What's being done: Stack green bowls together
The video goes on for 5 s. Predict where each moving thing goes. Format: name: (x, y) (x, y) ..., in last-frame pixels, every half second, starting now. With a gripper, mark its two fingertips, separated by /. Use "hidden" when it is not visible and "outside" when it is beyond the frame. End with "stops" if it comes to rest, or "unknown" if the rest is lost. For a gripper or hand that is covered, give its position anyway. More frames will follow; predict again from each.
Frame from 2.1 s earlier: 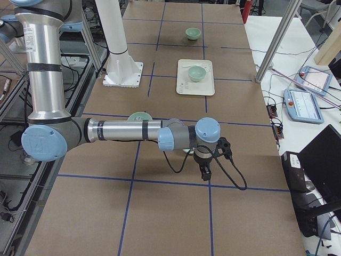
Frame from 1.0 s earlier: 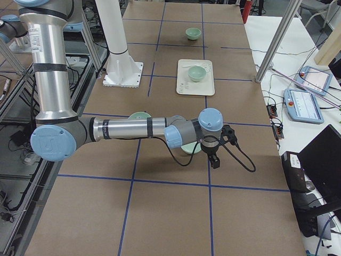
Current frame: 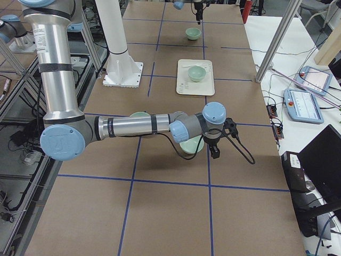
green bowl: (193, 34) (194, 34) (195, 35) (204, 35) (210, 42) (202, 58) (196, 71) stops
robot's left gripper: (202, 20)/(199, 24) (197, 28)/(196, 33) (196, 32)/(196, 32) (203, 31)/(202, 31) (210, 39)/(210, 39) (200, 62)/(200, 63) (195, 67)/(195, 67) (196, 64)/(197, 67) (200, 57)/(202, 61) (205, 40)/(205, 44) (212, 10)/(209, 15)
robot's right gripper: (207, 139)/(213, 155) (207, 139)/(213, 155) (207, 139)/(213, 155) (207, 138)/(213, 154) (207, 137)/(214, 153) (208, 136)/(214, 152) (208, 135)/(214, 151) (208, 134)/(214, 150) (208, 134)/(214, 150) (206, 130)/(211, 146) (204, 127)/(208, 143)

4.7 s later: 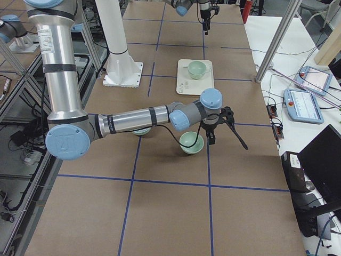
green bowl: (191, 143) (191, 143) (191, 143) (192, 143) (193, 131) (197, 103) (201, 75) (201, 68) (199, 68) stops
robot's left gripper: (208, 31)/(206, 36) (212, 1)/(208, 7) outside outside outside outside stops
robot's right gripper: (206, 127)/(210, 143) (202, 130)/(205, 144) (195, 137)/(199, 151) (194, 146)/(197, 158) (196, 149)/(196, 149) (204, 121)/(204, 122) (204, 81)/(204, 82) (197, 69)/(197, 69) (196, 73)/(196, 73) (196, 70)/(196, 75) (208, 70)/(209, 80)

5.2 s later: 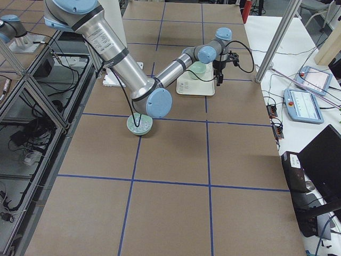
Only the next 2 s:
robot's left gripper: outside outside stops
robot's right gripper: (216, 77)/(219, 87) (228, 110)/(236, 123) (207, 148)/(213, 165) (195, 154)/(198, 172) (193, 154)/(196, 172)

